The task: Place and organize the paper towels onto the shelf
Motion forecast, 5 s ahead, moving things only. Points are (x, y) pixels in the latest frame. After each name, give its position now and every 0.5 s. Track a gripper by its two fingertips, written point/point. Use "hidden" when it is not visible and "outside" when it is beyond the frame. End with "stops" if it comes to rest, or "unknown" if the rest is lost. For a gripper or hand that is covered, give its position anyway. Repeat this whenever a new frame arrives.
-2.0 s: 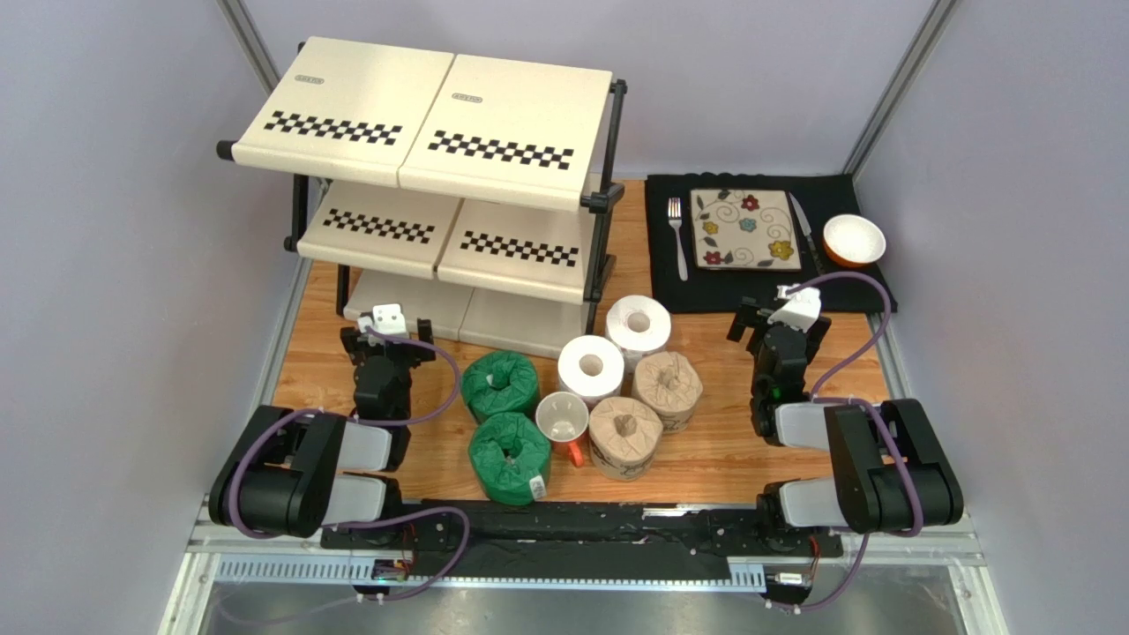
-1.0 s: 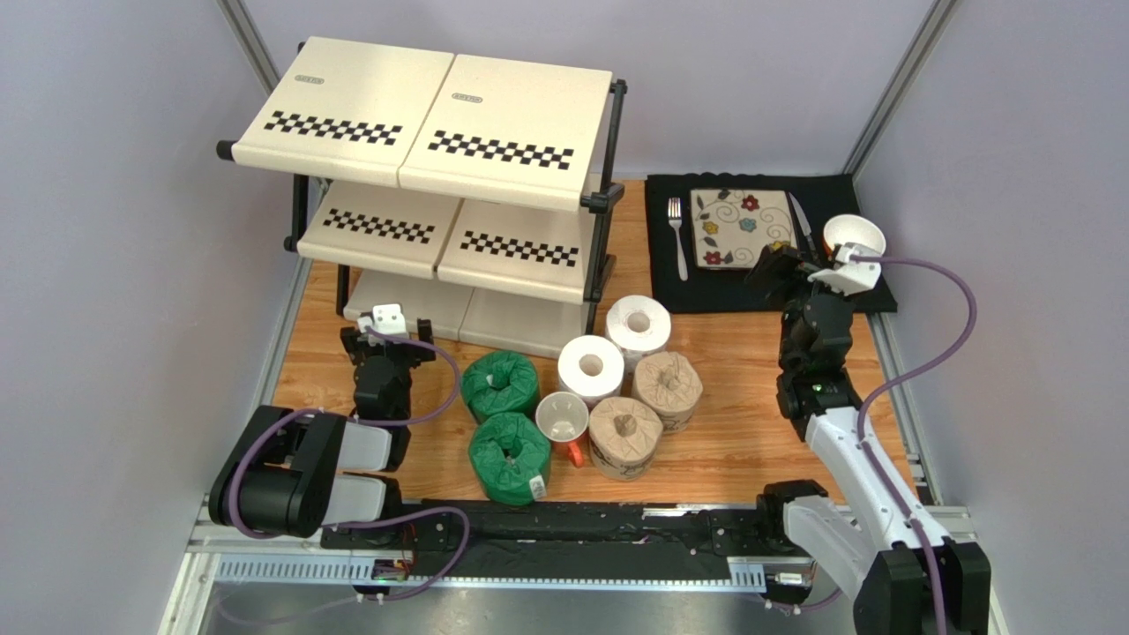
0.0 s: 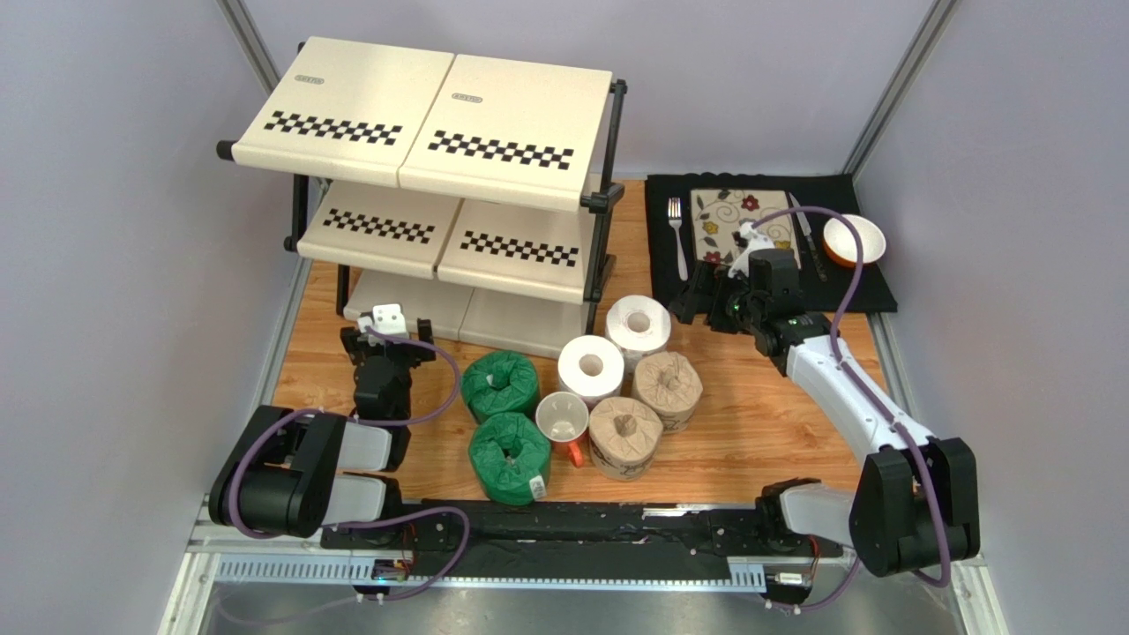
white floral paper towel roll: (637, 333) (637, 333) (637, 333) (640, 332) (644, 328) (661, 308) (696, 227) (693, 95) (598, 64) (526, 83) (509, 92)
robot's right gripper: (671, 305)/(712, 312) (638, 316)/(670, 314) (639, 313)/(668, 313) (641, 322)/(662, 321) (651, 315)/(670, 314) (668, 308)/(689, 307) (717, 235)/(740, 238) (735, 80)/(762, 84) (623, 39)/(647, 35) (548, 68)/(569, 58) (535, 74)/(558, 64)

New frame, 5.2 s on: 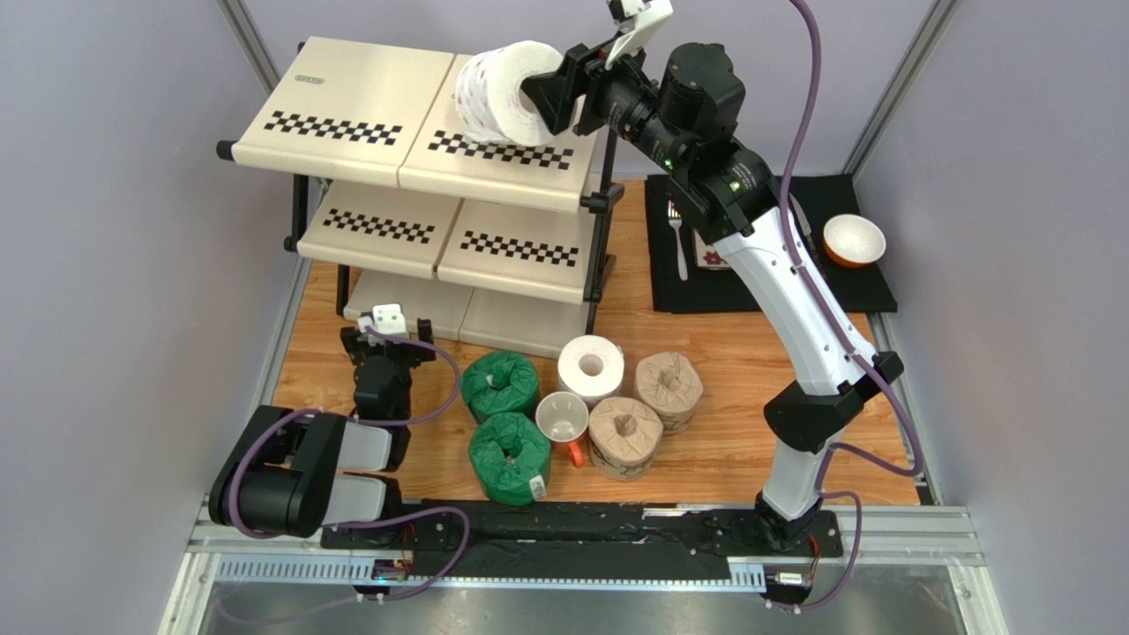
white floral paper towel roll: (508, 93) (504, 89) (498, 85) (491, 76) (492, 68) stops
robot's left gripper: (368, 322)/(417, 318) (368, 322)/(417, 318) (368, 322)/(417, 318) (368, 322)/(417, 318) (368, 322)/(417, 318) (366, 321)/(415, 316) (364, 317)/(414, 310) (409, 318)/(448, 309) (483, 329)/(515, 344) (525, 354)/(556, 379) (549, 328)/(583, 355)
robot's right gripper: (530, 75)/(562, 60) (523, 62)/(565, 42) (507, 60)/(549, 39) (496, 51)/(537, 31) (504, 72)/(544, 52) (666, 224)/(707, 213) (658, 299)/(699, 290) (678, 326)/(720, 322) (697, 337)/(740, 336) (698, 340)/(741, 340) (706, 346)/(749, 347)

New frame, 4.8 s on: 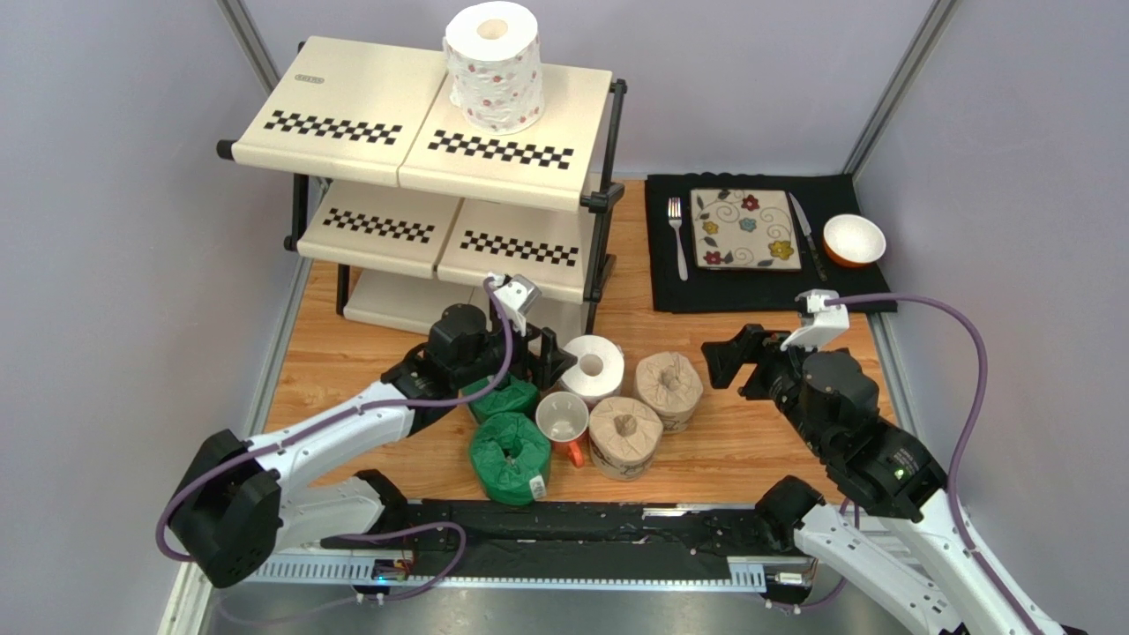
white floral paper towel roll: (589, 374) (589, 374) (589, 374) (589, 371) (584, 366) (571, 358) (546, 348) (515, 271) (500, 155) (434, 112) (413, 93)
robot's left gripper: (543, 333)/(576, 359) (554, 333)/(589, 360) (560, 335)/(590, 357) (576, 340)/(590, 350) (569, 338)/(582, 349) (548, 331)/(561, 344) (513, 322)/(527, 335) (466, 242)/(483, 258) (442, 127)/(467, 143) (382, 91)/(413, 105) (361, 75)/(394, 87)

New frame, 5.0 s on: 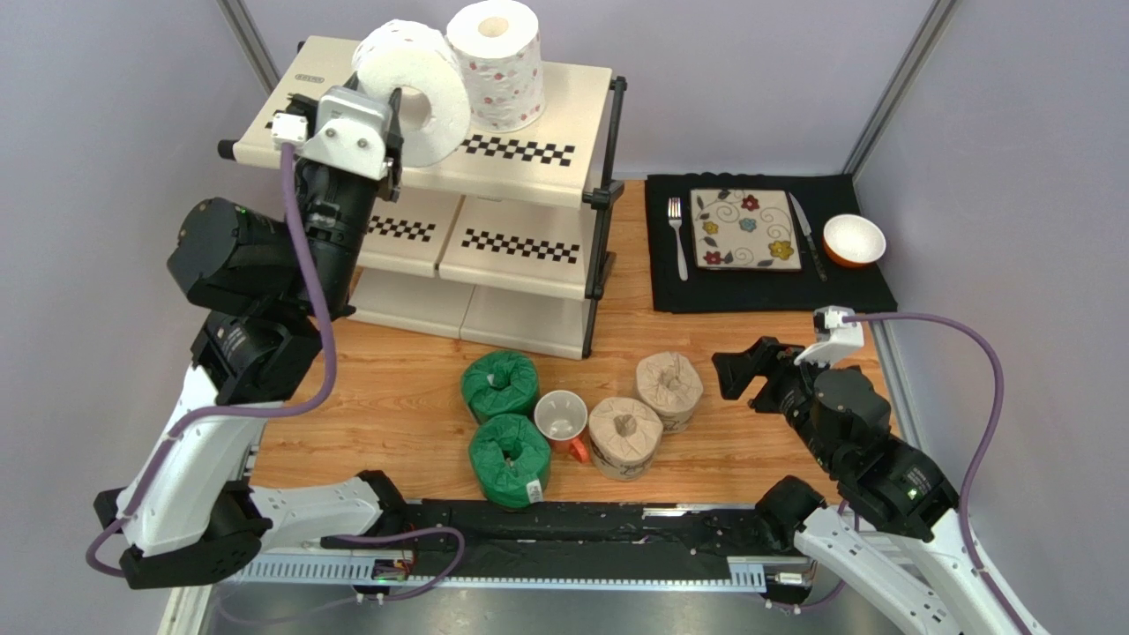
white floral paper towel roll: (411, 92) (373, 81) (334, 69) (356, 62) (365, 65) (369, 69) (370, 65) (374, 62) stops
robot's left gripper: (365, 74)/(398, 86) (334, 57)/(364, 65) (288, 55)/(315, 57) (298, 47)/(321, 48) (308, 47)/(329, 48) (309, 52)/(342, 54) (310, 42)/(350, 45) (319, 36)/(356, 39) (328, 32)/(362, 36) stops

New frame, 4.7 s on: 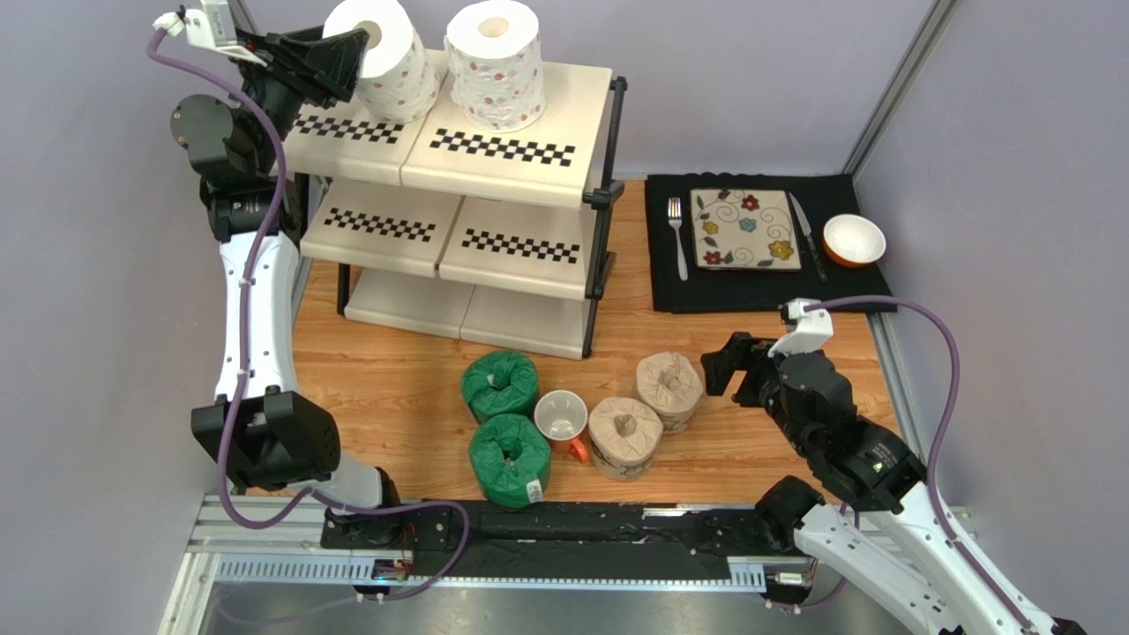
white floral paper towel roll: (494, 67) (494, 67) (494, 67) (494, 67) (494, 67) (494, 67) (494, 67) (490, 68) (480, 71) (471, 74) (466, 76)
robot's left gripper: (333, 26)/(364, 29) (328, 26)/(362, 30) (322, 22)/(360, 26) (284, 60)/(338, 64) (295, 165)/(355, 168) (341, 221)/(393, 227) (347, 228)/(398, 234) (347, 230)/(398, 236) (350, 235)/(401, 241) stops
robot's right gripper: (704, 357)/(748, 359) (704, 357)/(748, 359) (704, 358)/(748, 360) (712, 296)/(760, 300) (646, 102)/(707, 104) (567, 52)/(630, 40) (578, 28)/(639, 13) (545, 42)/(599, 17) (533, 56)/(582, 27) (522, 77)/(566, 45) (516, 85)/(557, 49)

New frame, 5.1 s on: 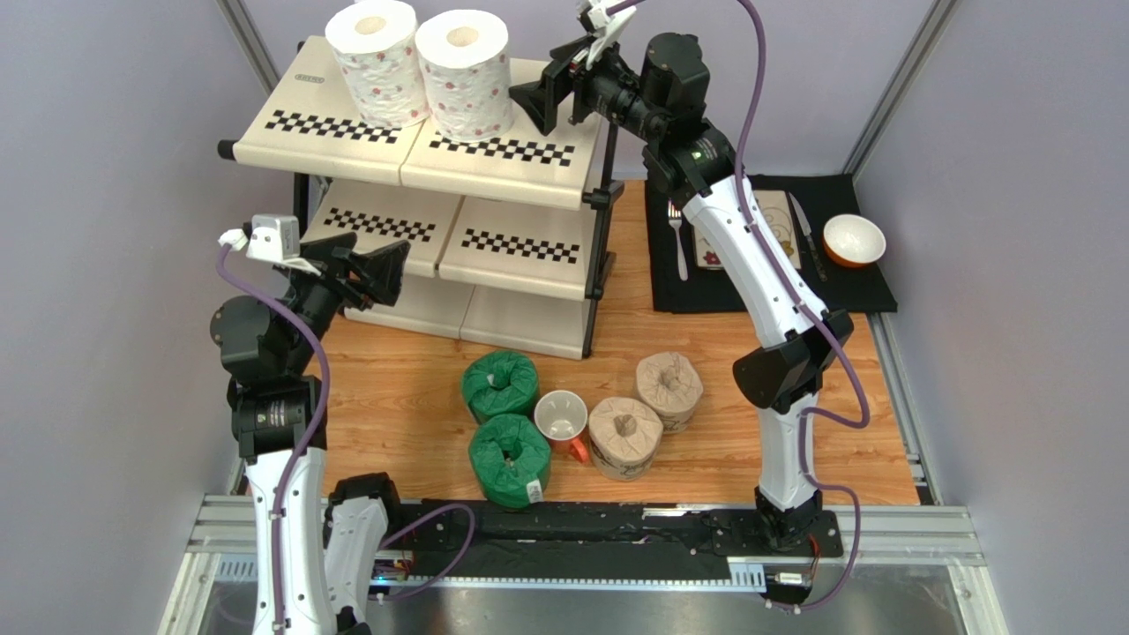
green wrapped paper roll: (501, 390) (501, 390) (501, 390) (501, 390) (501, 390) (501, 390) (501, 390) (500, 389) (500, 372) (472, 319) (445, 270)
robot's left gripper: (355, 234)/(404, 239) (357, 234)/(405, 239) (402, 281)/(441, 284) (445, 358)/(483, 362) (453, 376)/(489, 379) (462, 380)/(496, 384) (464, 375)/(500, 380) (483, 376)/(492, 378) (479, 353)/(489, 356) (448, 307)/(460, 310) (403, 251)/(417, 253)
robot's right gripper: (515, 85)/(555, 50) (546, 84)/(591, 42) (651, 193)/(699, 151) (653, 252)/(697, 220) (663, 263)/(708, 233) (660, 266)/(705, 237) (664, 272)/(709, 246) (665, 274)/(712, 248) (668, 274)/(714, 250) (668, 280)/(715, 255) (675, 287)/(724, 262)

